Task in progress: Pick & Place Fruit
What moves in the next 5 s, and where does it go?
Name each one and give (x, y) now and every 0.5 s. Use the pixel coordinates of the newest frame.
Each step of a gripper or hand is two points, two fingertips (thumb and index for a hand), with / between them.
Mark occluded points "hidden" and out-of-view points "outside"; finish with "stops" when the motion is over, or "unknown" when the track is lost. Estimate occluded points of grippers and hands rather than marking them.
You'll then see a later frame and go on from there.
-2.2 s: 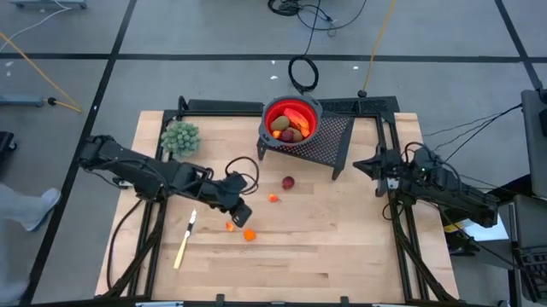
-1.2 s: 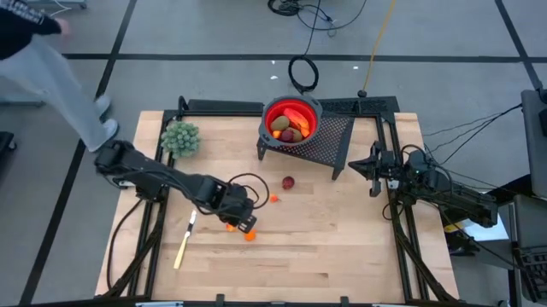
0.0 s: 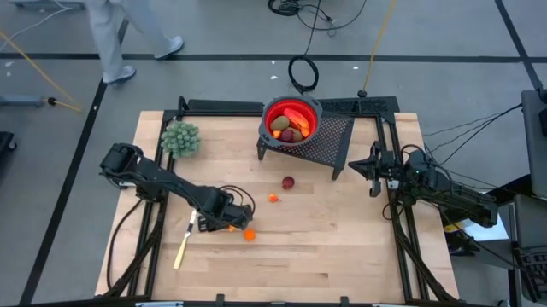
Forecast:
red-orange strawberry: (230, 226) (230, 226) (230, 226) (230, 226) (230, 227) hidden (261, 195) (270, 189) (263, 192) (251, 198) (251, 197)
robot's left gripper: (220, 227)/(238, 223) (220, 229)/(237, 223) (219, 229)/(235, 223) (224, 229)/(235, 225) (226, 227)/(232, 225) (235, 216)/(241, 214) (263, 195)/(267, 196) (275, 185)/(276, 191) (271, 190)/(268, 198) (254, 196)/(249, 207) (254, 196)/(249, 207)

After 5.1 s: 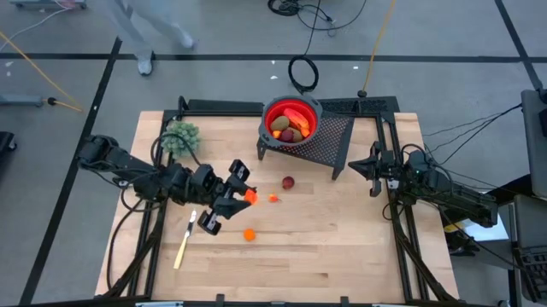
red-orange strawberry: (250, 197) (258, 176) (266, 157) (272, 148) (274, 130) (271, 108) (283, 110) (294, 115) (293, 116) (293, 118) (294, 125)
passerby's hand: (74, 4)/(70, 9) (67, 42)/(62, 49) (65, 63)/(60, 73) (79, 30)/(77, 39) outside (25, 48)/(27, 56) (27, 40)/(25, 51) (13, 65)/(11, 75) outside outside outside
robot's left gripper: (255, 194)/(250, 204) (260, 164)/(257, 169) (270, 155)/(272, 159) (276, 146)/(278, 149) (276, 127)/(280, 131) (270, 102)/(275, 106) (284, 108)/(289, 113) (299, 114)/(303, 119) (294, 121)/(298, 126) (294, 120)/(298, 125) (290, 119)/(296, 127)

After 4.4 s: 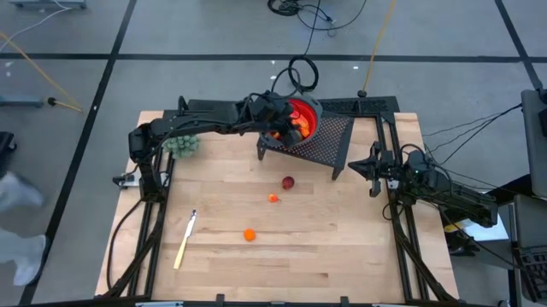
robot's left gripper: (294, 120)/(298, 126) (290, 120)/(296, 127) (287, 115)/(294, 124) (279, 150)/(286, 159) (279, 175)/(287, 183) (268, 198)/(278, 202) (249, 226)/(262, 228) (244, 233)/(257, 232) stops

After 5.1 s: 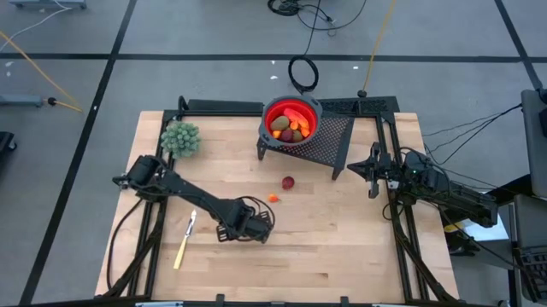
small round orange: hidden hidden hidden hidden (276, 211) (291, 209) (287, 215) (260, 233) (265, 214) (269, 194) (273, 171)
robot's left gripper: (240, 232)/(255, 228) (241, 237)/(257, 232) (244, 235)/(254, 232) (248, 231)/(256, 230) (275, 211)/(281, 216) (296, 206)/(297, 216) (295, 210)/(289, 224) (268, 230)/(257, 245) (260, 236)/(249, 251) (276, 183)/(268, 196) (279, 167)/(272, 176)

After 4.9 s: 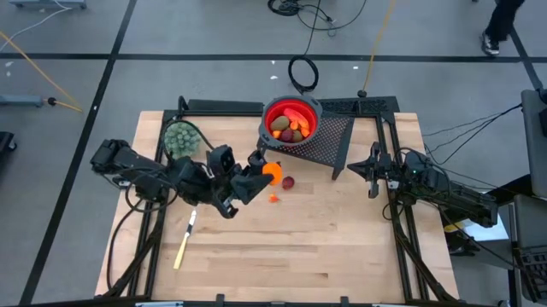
small round orange: (272, 173) (277, 164) (282, 155) (287, 146) (282, 119) (279, 104) (282, 110) (278, 119) (276, 123) (274, 124) (273, 125)
robot's left gripper: (279, 167)/(272, 176) (299, 182)/(298, 188) (292, 173)/(297, 175) (289, 144)/(294, 146) (284, 117)/(289, 119) (279, 102)/(284, 105) (283, 109)/(288, 114) (278, 117)/(282, 124) stops

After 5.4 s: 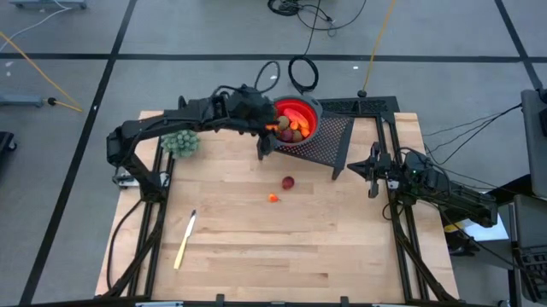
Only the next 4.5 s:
robot's left gripper: (280, 123)/(284, 134) (283, 160)/(286, 172) (278, 182)/(282, 194) (281, 194)/(285, 206) (274, 192)/(276, 204) (276, 191)/(276, 203) (274, 194)/(273, 206) (272, 197)/(271, 208) (272, 200)/(271, 208) (276, 199)/(276, 205)

